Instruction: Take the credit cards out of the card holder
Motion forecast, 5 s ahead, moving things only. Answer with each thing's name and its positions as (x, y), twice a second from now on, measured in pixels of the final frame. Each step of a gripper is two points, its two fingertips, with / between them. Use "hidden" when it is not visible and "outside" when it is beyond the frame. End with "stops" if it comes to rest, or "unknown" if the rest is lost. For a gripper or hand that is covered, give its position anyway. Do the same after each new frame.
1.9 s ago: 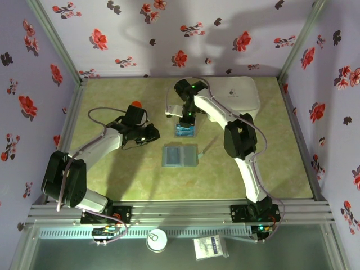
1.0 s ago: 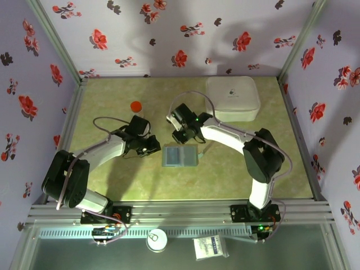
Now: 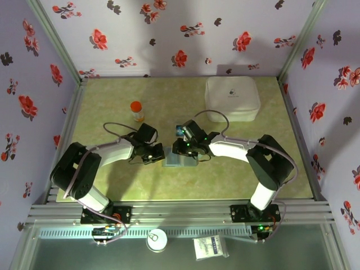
robot's left gripper: (164, 158)/(164, 158) (163, 159)/(163, 159) (163, 159)/(163, 159) (163, 159)/(163, 159) (162, 160)/(162, 160) (165, 152)/(166, 152) (171, 153)/(175, 151) (171, 155)/(174, 153) (172, 155)/(174, 154) (174, 153)/(176, 152) (181, 151)/(184, 150)
robot's right gripper: (174, 150)/(179, 151) (172, 153)/(177, 154) (173, 155)/(177, 156) (176, 155)/(180, 156) (178, 157)/(181, 158) (179, 157)/(182, 157) (179, 157)/(182, 157) (179, 157)/(182, 158) (179, 157)/(182, 158) (180, 154)/(184, 155) (192, 149)/(196, 150)

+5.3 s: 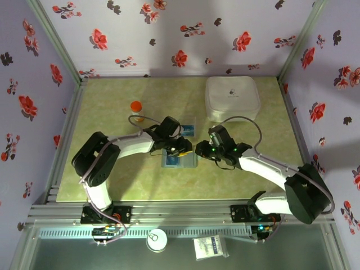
robot's left gripper: (187, 153)/(192, 151) (188, 153)/(193, 150) (175, 151)/(180, 148) (165, 154)/(168, 152) (164, 158)/(166, 157) (165, 158)/(165, 157) (167, 154)/(167, 154) (166, 156)/(166, 156) (165, 156)/(165, 156) (165, 156)/(165, 156) (169, 154)/(169, 154)
robot's right gripper: (197, 149)/(202, 151) (198, 151)/(203, 152) (189, 153)/(193, 154) (180, 154)/(185, 155) (176, 154)/(180, 155) (175, 154)/(179, 155) (175, 155)/(178, 156) (175, 155)/(178, 156) (176, 155)/(180, 156) stops

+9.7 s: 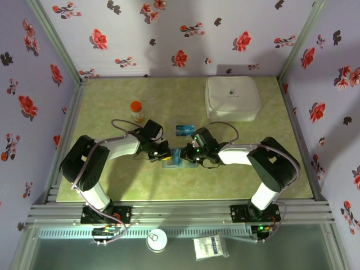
blue credit card: (177, 156) (184, 156) (190, 151) (196, 146) (190, 134) (186, 127) (185, 128) stops
robot's left gripper: (170, 157)/(170, 157) (170, 157)/(170, 157) (171, 155)/(171, 155) (170, 152)/(171, 152) (163, 155)/(164, 155) (154, 161)/(155, 160) (148, 161)/(150, 160) (147, 162)/(149, 160) (149, 161)/(151, 160) (155, 154)/(157, 153) (164, 156)/(165, 155)
robot's right gripper: (181, 156)/(182, 157) (188, 155)/(189, 156) (192, 151)/(193, 151) (198, 145)/(198, 145) (196, 136)/(196, 135) (187, 124)/(187, 124) (186, 124)/(186, 123) (187, 126)/(187, 124) (186, 127)/(187, 124) (179, 138)/(183, 137) (180, 142)/(182, 143)

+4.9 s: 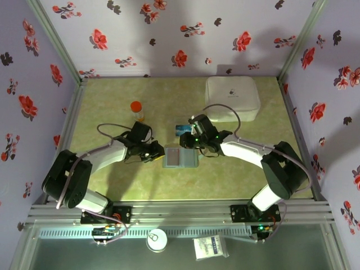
robot's left gripper: (163, 155)/(164, 155) (164, 156)/(164, 156) (165, 157)/(165, 157) (164, 159)/(164, 159) (163, 159)/(163, 159) (163, 159)/(163, 159) (163, 154)/(166, 152) (170, 155)/(174, 153) stops
robot's right gripper: (181, 141)/(184, 142) (174, 151)/(178, 152) (173, 153)/(177, 154) (171, 155)/(176, 156) (175, 157)/(179, 158) (177, 156)/(181, 157) stops

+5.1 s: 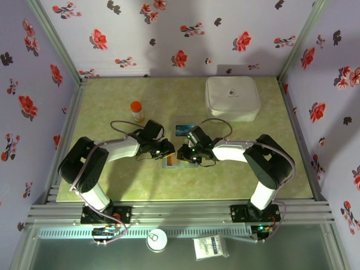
robot's left gripper: (172, 153)/(174, 152) (175, 152)/(177, 151) (185, 149)/(187, 148) (189, 153)/(194, 151) (191, 153)/(195, 151) (189, 148)/(193, 146) (173, 150)/(177, 148) (168, 151)/(169, 151) (167, 154)/(167, 154) stops
robot's right gripper: (178, 157)/(182, 158) (181, 152)/(185, 154) (195, 148)/(199, 150) (199, 150)/(203, 152) (199, 151)/(204, 153) (196, 153)/(201, 155) (182, 152)/(187, 153) (176, 153)/(180, 154) stops

